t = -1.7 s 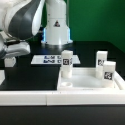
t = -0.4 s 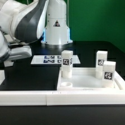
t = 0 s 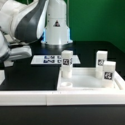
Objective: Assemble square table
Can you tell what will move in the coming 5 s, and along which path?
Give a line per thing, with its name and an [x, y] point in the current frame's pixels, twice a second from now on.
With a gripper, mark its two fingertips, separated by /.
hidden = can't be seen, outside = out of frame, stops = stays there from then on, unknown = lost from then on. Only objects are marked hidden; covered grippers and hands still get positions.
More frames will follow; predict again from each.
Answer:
white table leg: [9, 60] [9, 51] [8, 45] [26, 42] [31, 44] [42, 43] [38, 44] [64, 48] [78, 45] [53, 47] [53, 54]
gripper: [3, 62]/[11, 60] [4, 56]/[11, 55] [2, 46]/[10, 44] [21, 41]/[30, 40] [25, 39]/[35, 39] [36, 34]/[48, 35] [32, 31]/[44, 33] [50, 38]/[62, 39] [74, 31]/[86, 30] [43, 35]/[55, 36] [54, 51]/[66, 50]

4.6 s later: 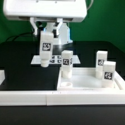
white table leg: [46, 48] [54, 55] [62, 63] [68, 69] [68, 73] [69, 73] stops
gripper: [40, 39]/[51, 39] [59, 52]/[70, 51] [64, 56]/[75, 55] [62, 58]/[73, 57] [61, 63]/[72, 62] [63, 64]/[75, 63] [57, 64]/[81, 63] [56, 64]/[81, 63] [59, 65]/[84, 62] [65, 68]/[89, 64] [64, 68]/[88, 64]

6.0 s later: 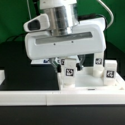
white square tabletop: [87, 79] [88, 80] [90, 81] stops
gripper: [62, 72]/[76, 71] [65, 72]/[75, 72] [71, 73]/[74, 76] [70, 72]/[74, 78] [64, 73]/[82, 75] [57, 75]/[82, 73] [65, 74]/[75, 74] [70, 72]/[73, 76] [73, 71]/[74, 78] [64, 71]/[80, 76] [59, 74]/[85, 74]

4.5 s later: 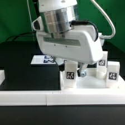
white table leg: [71, 75] [71, 75] [70, 75] [70, 75] [71, 76] [71, 76] [71, 76] [67, 75] [69, 75] [71, 76] [71, 76]
gripper: [64, 71]/[80, 76] [59, 74]/[85, 74] [65, 74]/[77, 75] [67, 73]/[73, 76] [70, 73]/[72, 76] [66, 72]/[85, 76] [53, 76]/[79, 75] [61, 76]/[72, 76] [60, 76]/[69, 77] [64, 74]/[65, 78] [61, 73]/[70, 78]

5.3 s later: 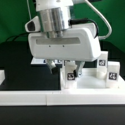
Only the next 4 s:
white table leg: [71, 76] [71, 76] [66, 75] [68, 75] [71, 76] stops
white square tabletop: [90, 81] [90, 81] [87, 80] [89, 80] [90, 81] [90, 79] [90, 79] [90, 81] [90, 81]
gripper: [56, 75]/[76, 77] [53, 77]/[78, 75] [60, 76]/[71, 76] [64, 75]/[72, 77] [66, 74]/[69, 78] [70, 73]/[67, 78] [71, 73]/[66, 78] [78, 67]/[69, 75] [93, 43]/[86, 50]

